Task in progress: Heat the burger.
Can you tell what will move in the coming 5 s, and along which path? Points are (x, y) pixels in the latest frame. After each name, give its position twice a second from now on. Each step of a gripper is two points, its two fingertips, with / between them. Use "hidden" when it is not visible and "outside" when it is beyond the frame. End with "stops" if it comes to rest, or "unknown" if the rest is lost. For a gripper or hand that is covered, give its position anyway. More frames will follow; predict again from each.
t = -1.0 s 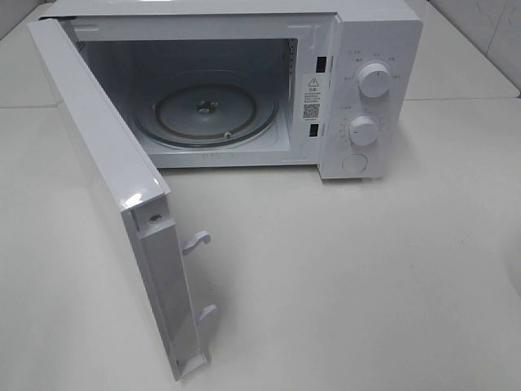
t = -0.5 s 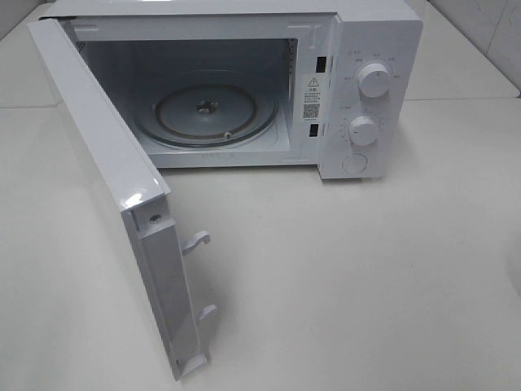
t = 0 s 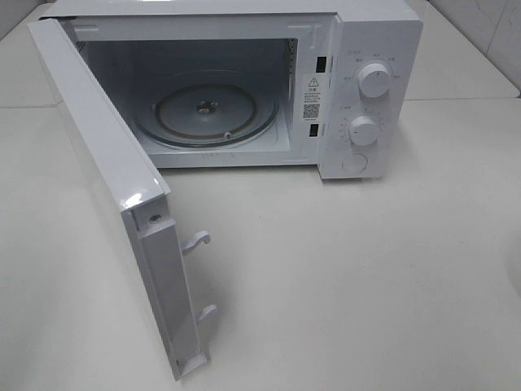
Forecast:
white microwave door: (120, 190) (120, 190) (120, 190) (120, 190) (120, 190) (125, 186) (153, 167) (178, 147) (187, 124) (194, 106) (194, 104)
black robot gripper: outside outside outside outside outside (64, 142)/(59, 182) (87, 142)/(87, 181) (110, 138)/(116, 176) (134, 122)/(147, 158) (161, 107)/(181, 143) (207, 99)/(228, 139)

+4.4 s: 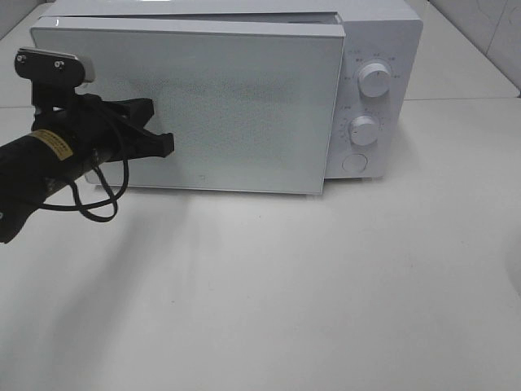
black robot gripper: (152, 108)/(172, 144) (198, 100)/(219, 140) (244, 92)/(266, 135) (256, 70)/(282, 109) (244, 103)/(264, 134) (142, 131)/(169, 178) (12, 132)/(46, 191) outside outside outside outside

